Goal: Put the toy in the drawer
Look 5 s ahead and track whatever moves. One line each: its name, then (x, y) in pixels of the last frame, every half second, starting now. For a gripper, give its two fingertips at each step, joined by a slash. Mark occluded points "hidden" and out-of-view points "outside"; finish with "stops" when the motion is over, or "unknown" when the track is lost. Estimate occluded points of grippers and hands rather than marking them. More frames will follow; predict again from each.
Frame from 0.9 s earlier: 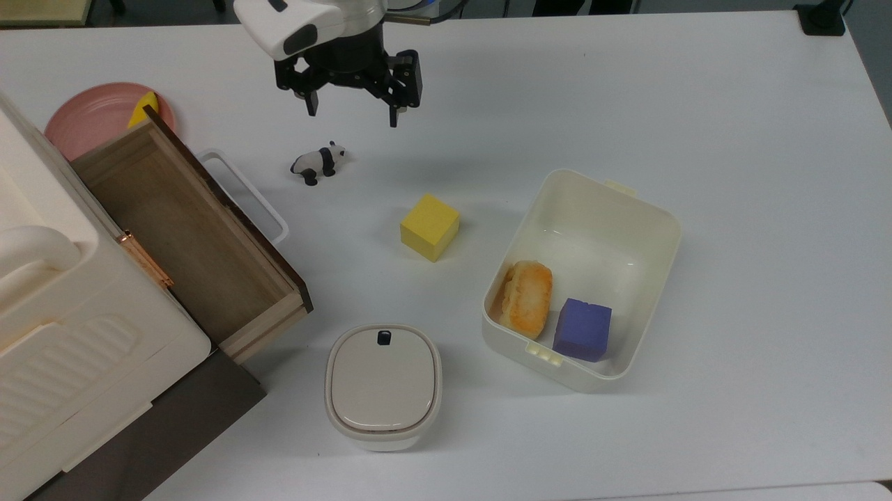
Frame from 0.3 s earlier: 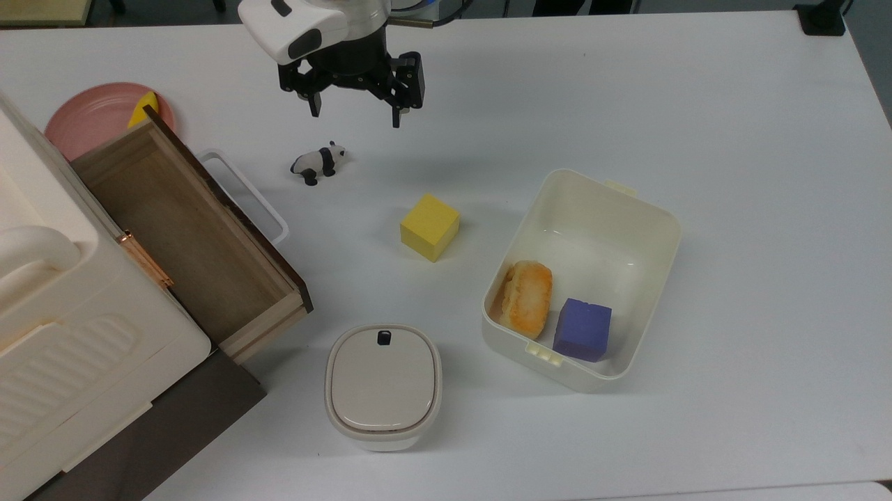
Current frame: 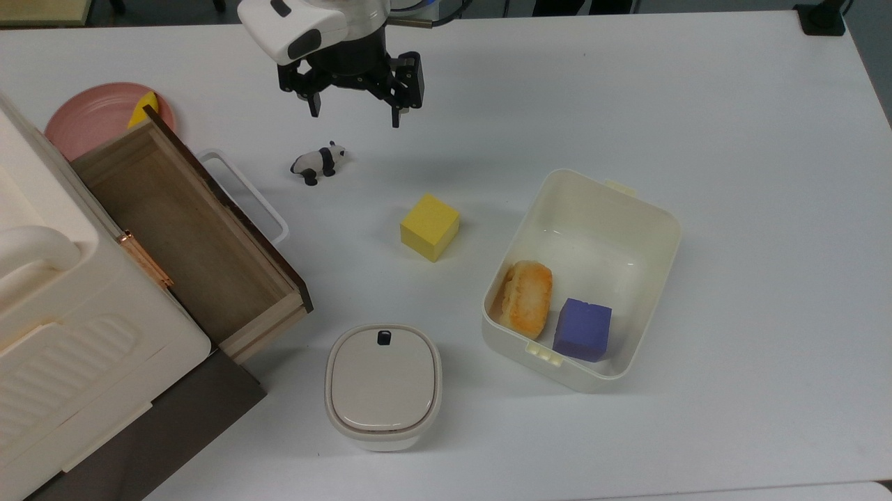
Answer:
black and white toy panda: (321, 163) (321, 163) (321, 163) (321, 163) (321, 163) (321, 163) (327, 163) (325, 165) (285, 159) (192, 148) (137, 205)
gripper: (320, 111)/(394, 119) (320, 116)/(394, 118) (329, 134)/(395, 120) (337, 141)/(401, 125) (336, 128)/(400, 140) (292, 158)/(347, 179) (302, 160)/(353, 179) (312, 162)/(347, 172) (284, 169)/(324, 179) (167, 146)/(208, 158) (135, 191)/(151, 198)

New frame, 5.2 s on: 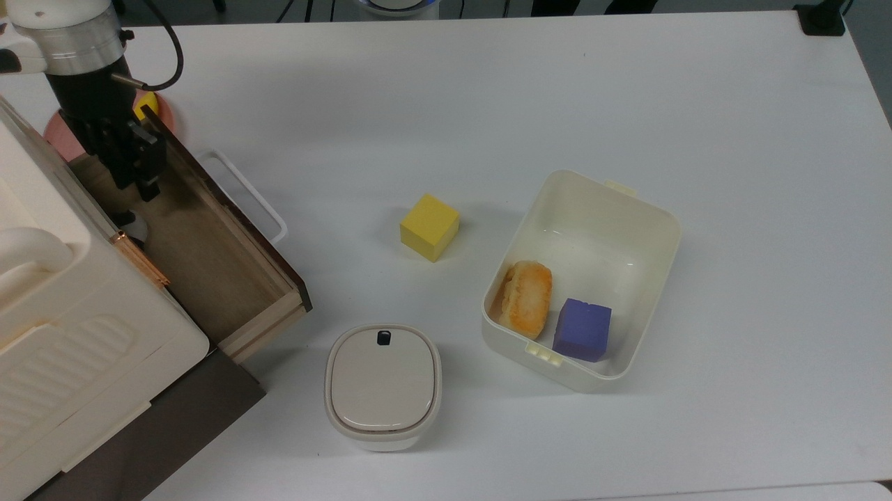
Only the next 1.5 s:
gripper: (132, 190)/(150, 199) (125, 167)/(180, 190) (255, 135)/(326, 148) (320, 120)/(393, 125)

